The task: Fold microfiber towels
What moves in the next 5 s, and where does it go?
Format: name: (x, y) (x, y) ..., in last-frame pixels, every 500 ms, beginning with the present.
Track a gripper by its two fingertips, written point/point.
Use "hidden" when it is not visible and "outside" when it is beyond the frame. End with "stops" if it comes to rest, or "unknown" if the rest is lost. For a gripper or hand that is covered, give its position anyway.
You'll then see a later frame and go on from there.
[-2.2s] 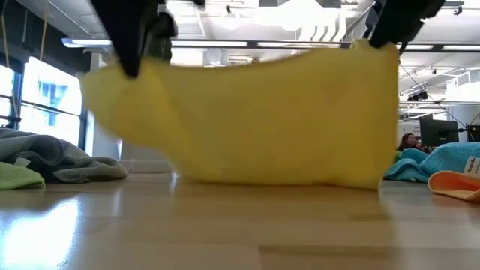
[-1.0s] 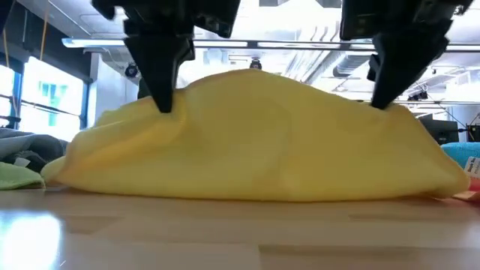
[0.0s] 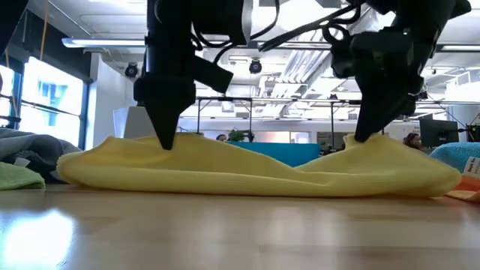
yellow microfiber towel: (255, 170) (250, 171) (246, 173) (244, 174) (244, 174) (244, 174) (248, 172) (252, 172) stops
robot's left gripper: (166, 146)/(166, 146) (161, 160)/(161, 160) (167, 157)/(167, 157) (168, 157)/(167, 157) (171, 157)/(171, 158) (170, 157)/(170, 158) (170, 155)/(170, 156) (176, 151)/(176, 151) (167, 147)/(166, 154) (150, 130)/(142, 136) (189, 126)/(177, 128)
robot's right gripper: (358, 143)/(359, 143) (348, 139)/(354, 143) (358, 157)/(365, 161) (349, 157)/(357, 162) (355, 174)/(363, 178) (361, 181)/(362, 181) (369, 158)/(369, 158) (379, 157)/(379, 157) (386, 148)/(396, 154) (385, 127)/(381, 132) (403, 157)/(396, 161)

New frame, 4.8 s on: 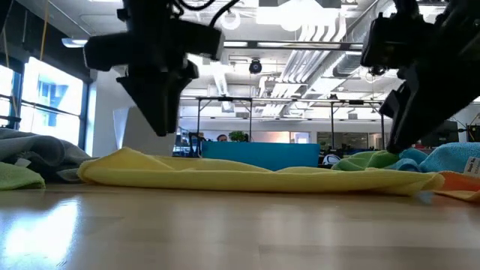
yellow microfiber towel: (253, 175) (253, 176) (253, 178) (252, 178) (252, 178) (252, 179) (247, 155) (248, 123) (258, 96) (261, 97) (264, 104)
robot's left gripper: (172, 130)/(163, 133) (165, 151)/(150, 154) (130, 182)/(117, 188) (122, 187)/(121, 187) (124, 188)/(124, 188) (125, 188)/(125, 188) (134, 142)/(134, 142) (161, 15)/(161, 15) (139, 21)/(139, 21) (150, 36)/(150, 36) (164, 44)/(164, 44)
robot's right gripper: (398, 151)/(392, 155) (402, 156)/(395, 160) (412, 167)/(405, 170) (409, 167)/(398, 171) (409, 166)/(394, 169) (412, 197)/(400, 196) (409, 155)/(408, 155) (388, 67)/(388, 67) (404, 53)/(404, 53) (405, 45)/(405, 45) (373, 66)/(373, 66)

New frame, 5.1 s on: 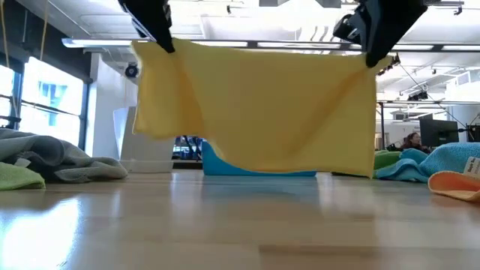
yellow microfiber towel: (264, 106) (257, 120) (250, 155) (250, 173) (246, 177) (243, 177) (243, 177) (243, 177) (245, 177) (255, 178) (319, 180)
robot's left gripper: (170, 48)/(170, 48) (177, 62)/(177, 62) (135, 144)/(135, 144) (113, 173)/(112, 174) (101, 171)/(99, 171) (118, 151)/(104, 150) (113, 152)/(99, 151) (113, 152)/(99, 151) (115, 152)/(104, 151) (121, 142)/(112, 140) (159, 96)/(155, 89)
robot's right gripper: (368, 71)/(368, 71) (344, 88)/(344, 88) (394, 125)/(394, 125) (420, 128)/(409, 134) (428, 138)/(419, 144) (389, 140)/(399, 153) (379, 173)/(401, 183) (372, 185)/(392, 196) (381, 191)/(381, 192) (406, 191)/(406, 191) (461, 178)/(461, 178)

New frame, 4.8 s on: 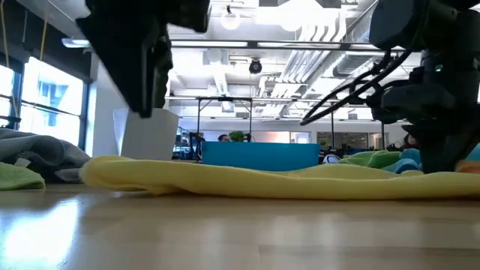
yellow microfiber towel: (287, 180) (335, 175) (355, 167) (340, 162) (298, 162) (267, 160) (236, 158) (209, 157) (195, 163) (187, 169) (187, 172)
robot's left gripper: (146, 111)/(140, 106) (170, 75)/(168, 64) (160, 78)/(153, 68) (144, 88)/(131, 83) (132, 58)/(115, 50) (136, 32)/(121, 23) (137, 33)/(122, 24) (140, 30)/(126, 22) (140, 30)/(126, 22) (146, 35)/(134, 28) (147, 35)/(134, 28)
robot's right gripper: (441, 192)/(441, 192) (472, 152)/(472, 152) (439, 119)/(439, 119) (362, 132)/(362, 132) (266, 125)/(266, 125) (237, 147)/(237, 147) (214, 122)/(214, 122) (197, 100)/(197, 100) (186, 116)/(186, 116) (172, 90)/(184, 116) (193, 114)/(211, 143)

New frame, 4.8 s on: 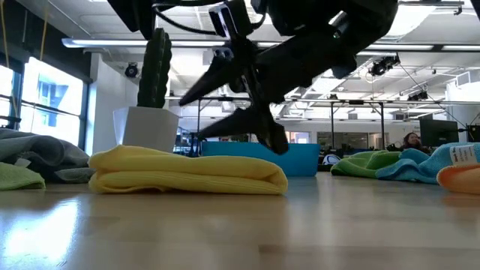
yellow microfiber towel: (187, 172) (187, 172) (187, 172) (180, 172) (167, 169) (166, 161) (207, 139) (255, 134) (243, 131) (259, 142) (264, 152)
robot's left gripper: (146, 35)/(134, 28) (148, 35)/(135, 29) (156, 42)/(144, 37) (158, 44)/(146, 40) (154, 39)/(142, 36) (147, 7)/(138, 3) outside outside stops
robot's right gripper: (182, 109)/(198, 138) (241, 128)/(263, 150) (252, 166)/(277, 181) (234, 174)/(256, 190) (244, 184)/(246, 186) (200, 130)/(200, 130) (225, 102)/(225, 102) (266, 123)/(266, 123) (245, 116)/(245, 116) (258, 127)/(258, 127) (260, 140)/(265, 140)

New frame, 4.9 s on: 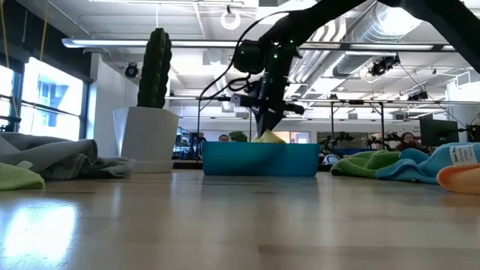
orange microfiber towel: (462, 178) (462, 178) (462, 178) (462, 178) (462, 178) (462, 178) (462, 179) (447, 182) (411, 187) (397, 190) (394, 190)
robot's right gripper: (260, 139)/(262, 139) (282, 129)/(292, 129) (277, 92)/(287, 95) (351, 61)/(361, 65) outside outside outside outside (332, 186)/(346, 197) (458, 137)/(463, 153) outside

